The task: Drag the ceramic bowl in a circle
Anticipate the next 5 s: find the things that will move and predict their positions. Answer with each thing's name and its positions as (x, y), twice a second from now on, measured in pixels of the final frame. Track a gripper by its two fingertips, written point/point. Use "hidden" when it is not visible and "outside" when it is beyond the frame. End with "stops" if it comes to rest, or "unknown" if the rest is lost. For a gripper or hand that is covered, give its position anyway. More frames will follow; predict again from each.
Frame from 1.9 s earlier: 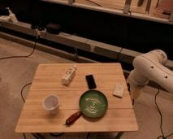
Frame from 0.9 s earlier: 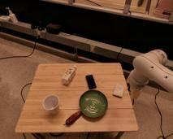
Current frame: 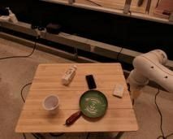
robot's right gripper: (132, 99)/(128, 83) (132, 99)/(127, 83) (129, 97)/(119, 82) (127, 99)/(112, 87) (126, 103)/(111, 95) (131, 99)/(116, 93) (131, 93)/(119, 89) (131, 93)/(120, 89) (129, 85)/(117, 83) (118, 81)/(106, 81) (112, 84)/(101, 85)

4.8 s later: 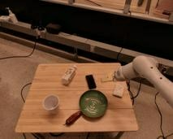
green ceramic bowl: (94, 104) (94, 104) (94, 104) (94, 104) (94, 104) (94, 104) (93, 104) (91, 102) (90, 104) (93, 107) (102, 106)
robot's right gripper: (113, 82)/(102, 83) (111, 86)/(101, 86) (111, 86)/(101, 86) (106, 89)/(97, 91) (103, 93)/(94, 96) (103, 96)/(94, 98) (102, 98)/(96, 99) (101, 97)/(98, 97) (102, 99)/(100, 99) (104, 104)/(101, 104) (112, 107)/(110, 108)

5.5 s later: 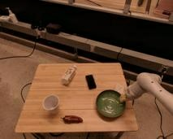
green ceramic bowl: (111, 104) (112, 98) (112, 92) (109, 86) (103, 85) (96, 89) (88, 94) (87, 100) (91, 107) (97, 110) (105, 108)
black phone: (91, 82) (91, 82) (91, 82) (91, 82) (88, 81) (86, 81) (84, 81) stops
small white box: (118, 91) hidden hidden (122, 81) (122, 81) (122, 81) (122, 81) hidden hidden hidden (122, 81)
robot's right gripper: (123, 103)/(121, 103) (125, 98)/(123, 98) (124, 91)/(121, 91) (121, 86)/(118, 86) (115, 83)/(112, 83) (106, 84)/(103, 84) (99, 89)/(97, 90) (100, 97)/(97, 98) (105, 104)/(102, 104) (111, 108)/(108, 108) (119, 109)/(116, 109)

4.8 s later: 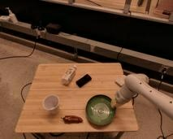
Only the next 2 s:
green ceramic bowl: (101, 110) (111, 106) (110, 99) (109, 92) (108, 85)
robot's right gripper: (115, 108)/(112, 109) (126, 106)/(123, 106) (132, 100)/(129, 99) (129, 91)/(126, 90) (121, 85)/(118, 85)

